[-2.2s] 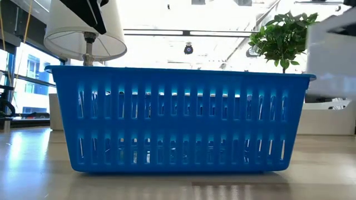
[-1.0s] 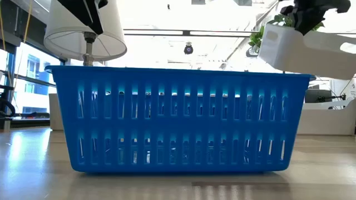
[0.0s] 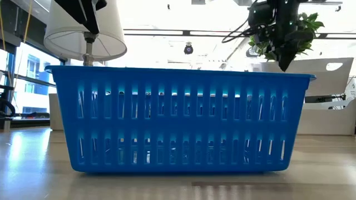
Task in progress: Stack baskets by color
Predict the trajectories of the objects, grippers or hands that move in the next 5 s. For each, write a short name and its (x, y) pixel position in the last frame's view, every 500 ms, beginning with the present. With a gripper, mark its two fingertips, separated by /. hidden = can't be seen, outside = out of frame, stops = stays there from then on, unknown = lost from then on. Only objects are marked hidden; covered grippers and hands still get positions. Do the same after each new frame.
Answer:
large white basket: (303, 78) (304, 86) (305, 93) (304, 101) (304, 108) stops
small white basket: (92, 112) (92, 112) (92, 112) (92, 112) (92, 112) (92, 112) (92, 112) (92, 112) (91, 112) (107, 92) (126, 68)
robot's left gripper: (98, 33)/(87, 24) (98, 33)/(86, 24) (98, 33)/(86, 24) (98, 33)/(86, 24) (95, 36)/(84, 28) (105, 49)/(97, 46) (114, 76)/(109, 76) (99, 98)/(95, 101) (93, 107)/(90, 109) (95, 108)/(95, 108) (116, 75)/(116, 75)
robot's right gripper: (280, 74)/(280, 74) (280, 82)/(280, 82) (280, 89)/(280, 89) (281, 90)/(279, 91) (283, 74)/(281, 76) (286, 47)/(284, 50) (282, 30)/(278, 35) (288, 25)/(283, 30) (288, 24)/(283, 29) (284, 26)/(280, 31) (257, 11)/(256, 17)

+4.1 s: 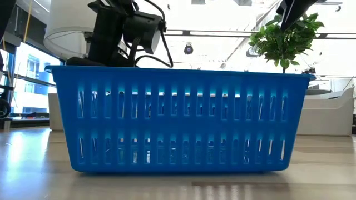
small white basket: (91, 112) (111, 87) (130, 63) (145, 42) (135, 41) (127, 53) (132, 67) (139, 72) (143, 71) (146, 67) (152, 64)
robot's left gripper: (92, 108)/(91, 108) (95, 106)/(95, 106) (121, 67)/(121, 67) (140, 45)/(140, 45) (130, 42)/(130, 42) (115, 53)/(115, 53) (117, 68)/(117, 68) (123, 70)/(123, 70) (123, 70)/(123, 70) (127, 64)/(127, 64) (131, 62)/(130, 62)
robot's right gripper: (287, 25)/(283, 30) (280, 26)/(277, 31) (250, 4)/(249, 10) outside outside/(212, 3) (194, 17)/(197, 24) (191, 18)/(193, 25) (179, 7)/(182, 15) (168, 30)/(171, 37) (167, 51)/(171, 55) (172, 56)/(173, 57)

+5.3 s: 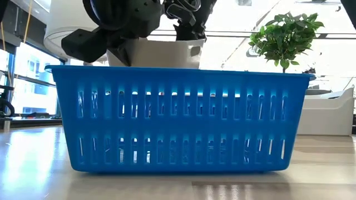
small white basket: (155, 62) (171, 57) (186, 51) (198, 57) (208, 70) (206, 89) hidden hidden hidden hidden hidden
robot's left gripper: (134, 59)/(129, 64) (132, 50)/(123, 60) (115, 38)/(106, 45) (108, 26)/(102, 27) (102, 26)/(96, 25) (108, 37)/(102, 37) (110, 39)/(105, 39) (110, 39)/(105, 38) (109, 39)/(104, 38) (96, 31)/(89, 29) (63, 44)/(55, 41)
robot's right gripper: (174, 58)/(174, 58) (183, 63)/(183, 63) (196, 56)/(196, 56) (202, 53)/(202, 53) (203, 68)/(203, 68) (204, 83)/(204, 83) (204, 93)/(204, 93) (207, 95)/(207, 95) (209, 93)/(208, 93) (217, 75)/(216, 78) (226, 64)/(223, 69)

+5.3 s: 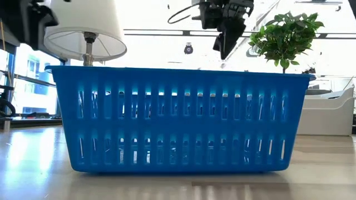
large white basket: hidden hidden hidden hidden (1, 102) (6, 80) (20, 87) (40, 73) (52, 69) (62, 70) (85, 74)
robot's left gripper: (38, 50)/(27, 44) outside outside outside outside outside outside (27, 79)/(27, 79) (56, 76)/(56, 76) (72, 61)/(72, 61) (83, 59)/(83, 59)
robot's right gripper: (226, 53)/(223, 59) (219, 60)/(218, 65) (225, 59)/(223, 65) (229, 54)/(227, 61) (227, 56)/(227, 62) (217, 52)/(217, 58) (181, 27)/(186, 39) (163, 13)/(171, 28) (153, 8)/(162, 19) (153, 13)/(162, 22) (149, 21)/(159, 29)

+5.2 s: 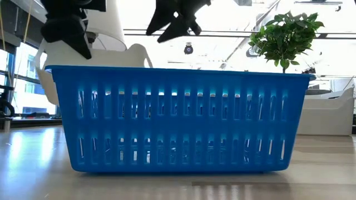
large white basket: (93, 76) (102, 75) (106, 76) (110, 76) (119, 71) (137, 63) (181, 55) (225, 46) (259, 43) (279, 50) (299, 56)
robot's left gripper: (90, 57)/(90, 57) (95, 52)/(95, 52) (97, 52)/(97, 52) (95, 52)/(96, 55) (104, 39)/(104, 42) (101, 37)/(99, 39) (101, 32)/(99, 34) (101, 37)/(100, 38) stops
robot's right gripper: (147, 33)/(157, 40) (144, 51)/(155, 56) (147, 66)/(149, 67) (148, 68)/(148, 68) (151, 69)/(151, 69) (164, 55)/(164, 55) (194, 41)/(194, 41) (244, 28)/(244, 28) (282, 33)/(282, 33) (312, 51)/(312, 51) (324, 59)/(324, 59)

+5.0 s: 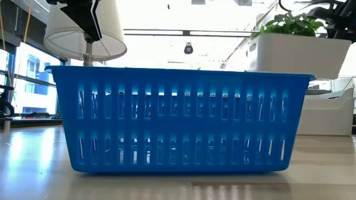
large white basket: (299, 56) (299, 73) (302, 83) (304, 86) (304, 87) (304, 91) (305, 97) stops
robot's left gripper: (100, 38)/(99, 40) (99, 39)/(97, 41) (98, 40)/(96, 41) (98, 40)/(96, 41) (98, 40)/(96, 41) (98, 40)/(96, 41) (96, 40)/(94, 41) (90, 43)/(88, 42) (89, 42)/(87, 40) (104, 24)/(101, 17) outside
robot's right gripper: (324, 59)/(324, 59) (326, 65)/(326, 65) (328, 70)/(328, 70) (329, 71)/(329, 71) (329, 71)/(329, 71) (323, 71)/(333, 70) (306, 69)/(315, 70) (264, 41)/(269, 48) (232, 18)/(234, 28) (226, 30)/(228, 39) (222, 27)/(225, 36)

